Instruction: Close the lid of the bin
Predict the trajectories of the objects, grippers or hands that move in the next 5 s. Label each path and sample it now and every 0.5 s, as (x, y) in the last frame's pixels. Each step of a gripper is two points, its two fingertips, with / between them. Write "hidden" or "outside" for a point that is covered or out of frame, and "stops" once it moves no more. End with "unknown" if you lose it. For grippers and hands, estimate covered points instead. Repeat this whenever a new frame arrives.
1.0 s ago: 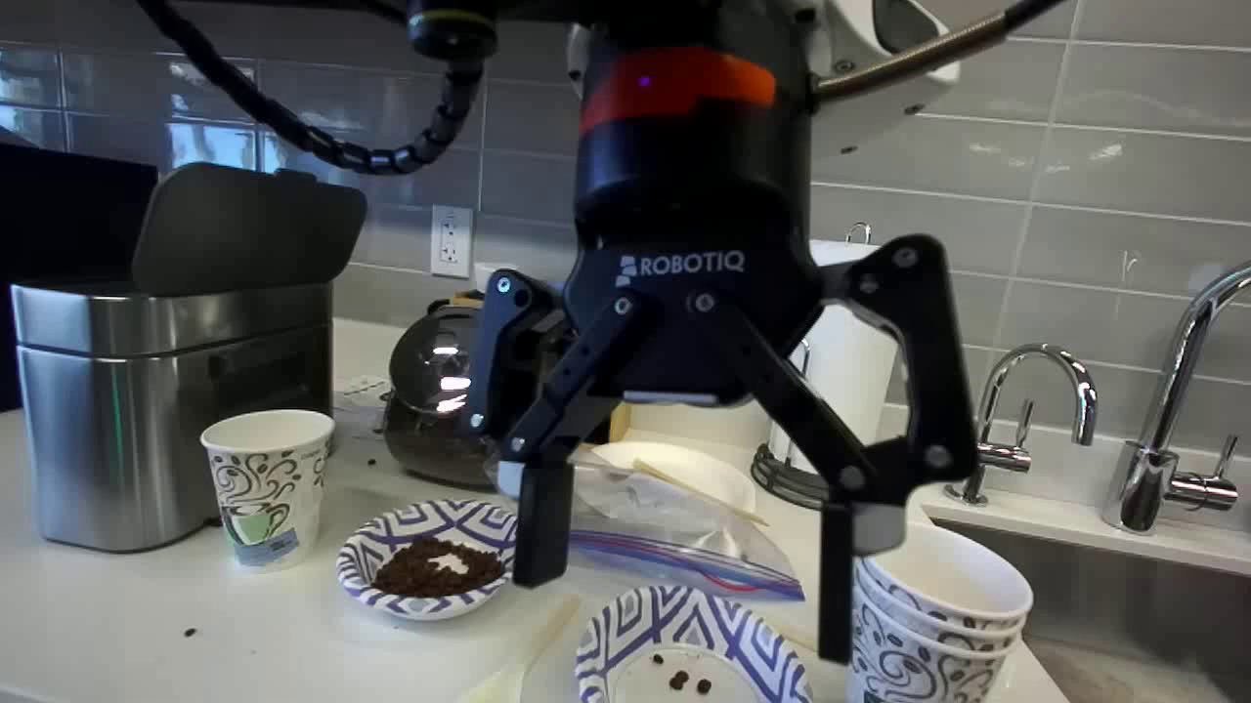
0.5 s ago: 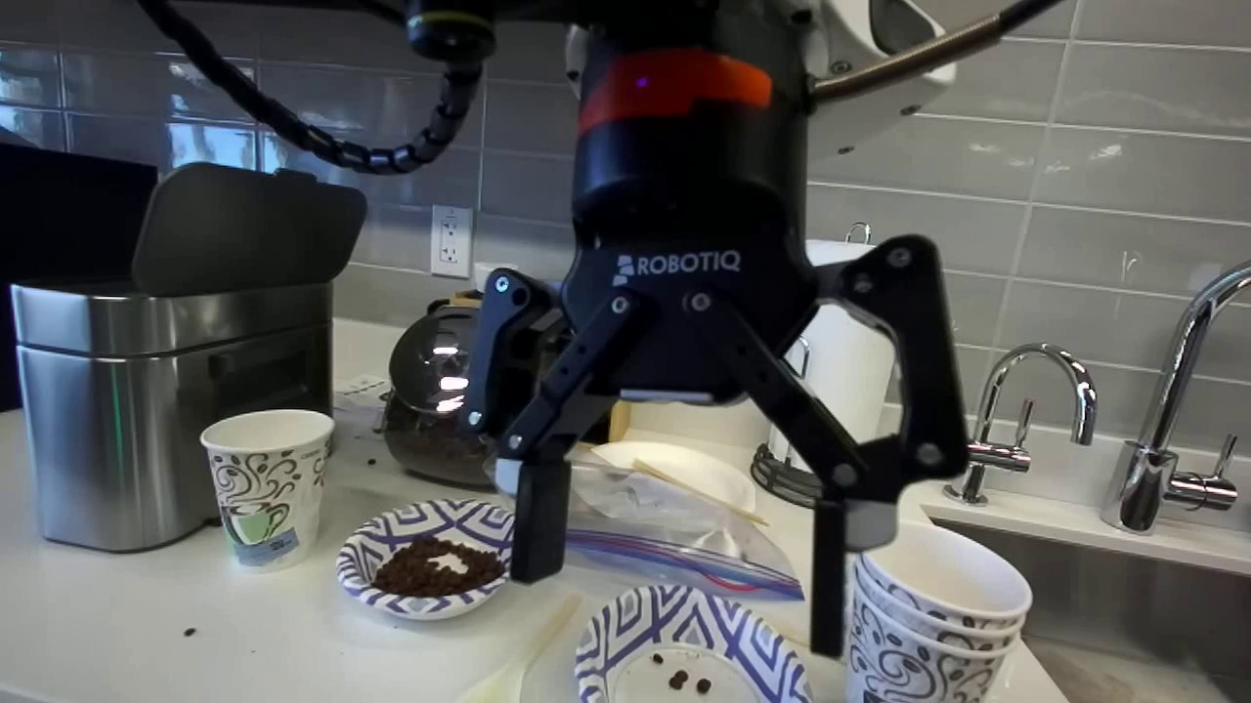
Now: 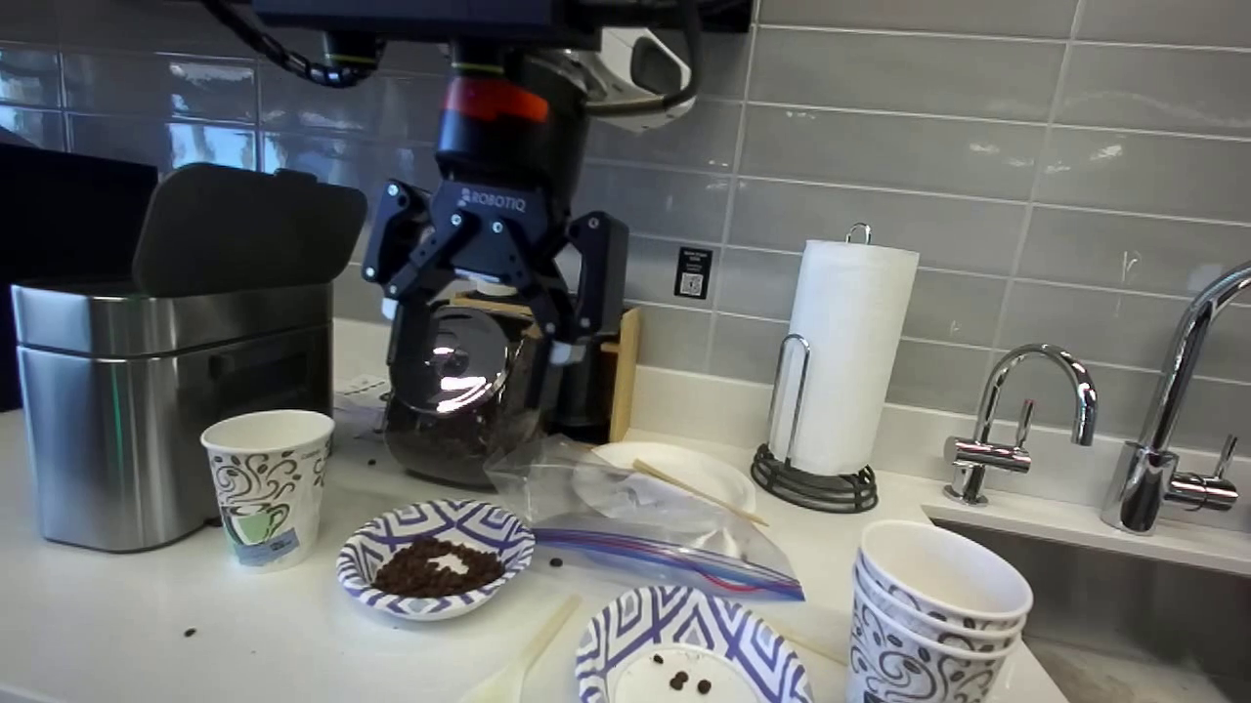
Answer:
dark grey bin lid: (248, 230) (248, 230) (248, 230) (248, 230) (248, 230) (248, 230) (247, 230) (245, 230) (232, 225) (210, 242) (176, 279)
gripper: (544, 414)/(414, 377) (478, 329)/(369, 279) (400, 293)/(295, 216) (376, 279)/(276, 198) (365, 259)/(278, 173) (338, 208)/(282, 113) (321, 211)/(284, 118) (283, 201)/(250, 109) (251, 192)/(218, 101) (238, 185)/(207, 93) (218, 178)/(190, 84)

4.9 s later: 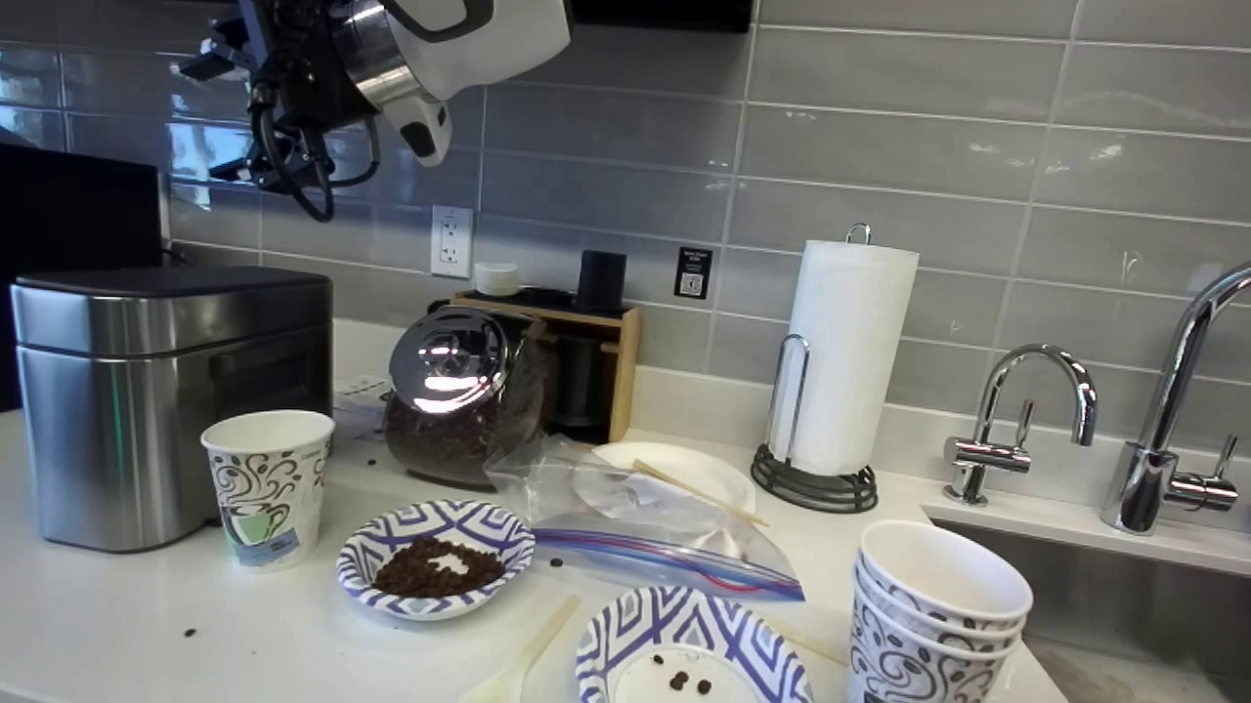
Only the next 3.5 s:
gripper: (218, 178)/(189, 83) (221, 179)/(193, 86) (216, 181)/(181, 87) (240, 176)/(182, 83) (246, 179)/(185, 91) (241, 173)/(166, 93) (269, 183)/(183, 114) (277, 153)/(183, 85)

